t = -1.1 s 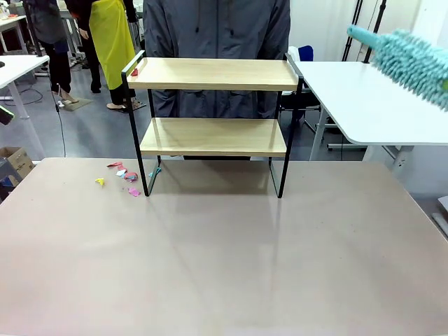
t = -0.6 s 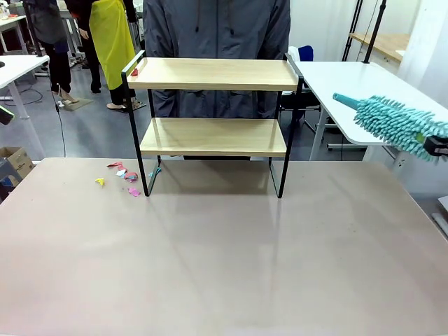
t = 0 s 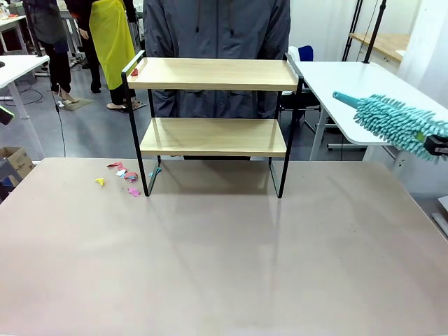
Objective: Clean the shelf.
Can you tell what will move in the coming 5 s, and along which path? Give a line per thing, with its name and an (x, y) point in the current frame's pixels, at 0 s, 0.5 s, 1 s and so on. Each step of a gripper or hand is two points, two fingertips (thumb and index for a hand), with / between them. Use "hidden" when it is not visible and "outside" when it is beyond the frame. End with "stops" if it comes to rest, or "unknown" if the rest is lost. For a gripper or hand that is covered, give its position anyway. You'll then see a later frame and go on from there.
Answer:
teal microfiber duster: (398, 123) (398, 123) (398, 123) (397, 122) (397, 122) (397, 120) (396, 119) (398, 123) (398, 119) (362, 125) hidden
human hand: outside outside (343, 124)/(328, 146) (361, 107)/(342, 126) (376, 93)/(354, 110) (376, 91)/(355, 108) (376, 90)/(355, 108) (378, 94)/(357, 111) (376, 94)/(358, 113) (334, 111)/(321, 127) outside
robot's right gripper: (424, 135)/(419, 135) (424, 135)/(419, 135) (424, 135)/(419, 135) (424, 135)/(419, 135) (435, 136)/(414, 135) (433, 137)/(411, 135) outside outside outside stops

